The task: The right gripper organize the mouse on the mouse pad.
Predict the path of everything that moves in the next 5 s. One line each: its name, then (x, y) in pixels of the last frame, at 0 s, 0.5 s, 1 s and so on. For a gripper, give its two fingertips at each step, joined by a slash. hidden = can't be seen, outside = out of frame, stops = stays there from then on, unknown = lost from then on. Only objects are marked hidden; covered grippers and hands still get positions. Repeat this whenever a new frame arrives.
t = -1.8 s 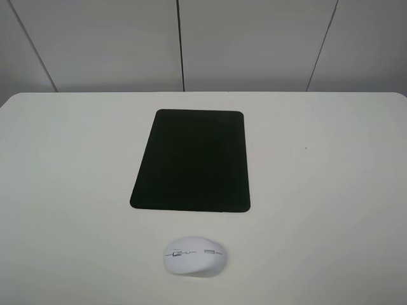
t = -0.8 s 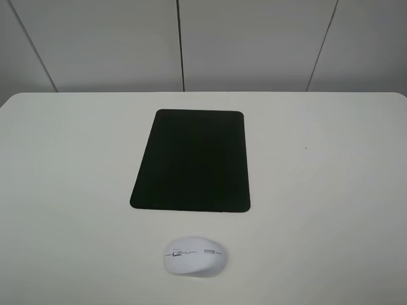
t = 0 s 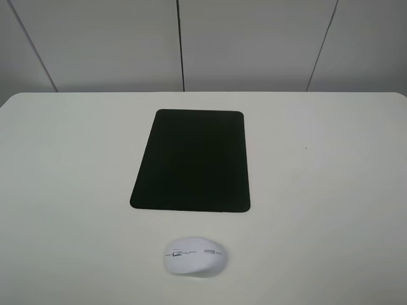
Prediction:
right gripper: outside outside (280, 178)/(283, 173) (258, 201)/(260, 196) (229, 238)/(231, 230) (214, 260)/(217, 244) (203, 274)/(207, 245) (193, 283)/(199, 244) (192, 282)/(198, 241) (195, 281)/(199, 240) (197, 274)/(200, 244)

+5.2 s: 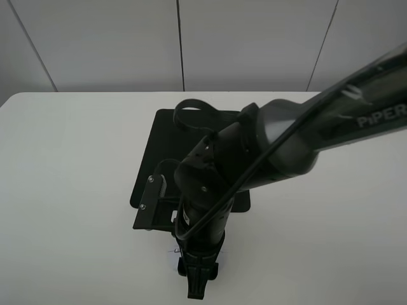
white computer mouse: (197, 254) (197, 254) (197, 254) (196, 222) (198, 156) (208, 133) (202, 140) (206, 142) (209, 144) stops
right gripper: (197, 270)/(200, 245) (197, 270)/(200, 245) (197, 270)/(200, 245) (197, 238)/(203, 215) (193, 170)/(207, 151) (193, 141)/(222, 133) (188, 144)/(216, 142) (192, 146)/(220, 146) (195, 146)/(223, 147) stops

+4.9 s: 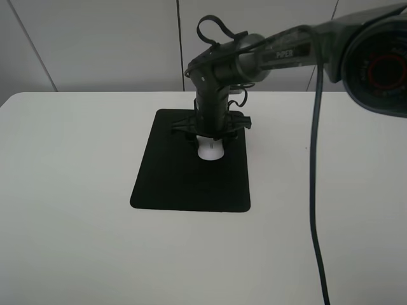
right gripper: (196, 148)/(225, 146) (192, 148)/(229, 145) (190, 135)/(233, 130) (221, 124)/(262, 125) (292, 125)/(337, 130) (359, 115)/(394, 121) outside outside outside outside outside

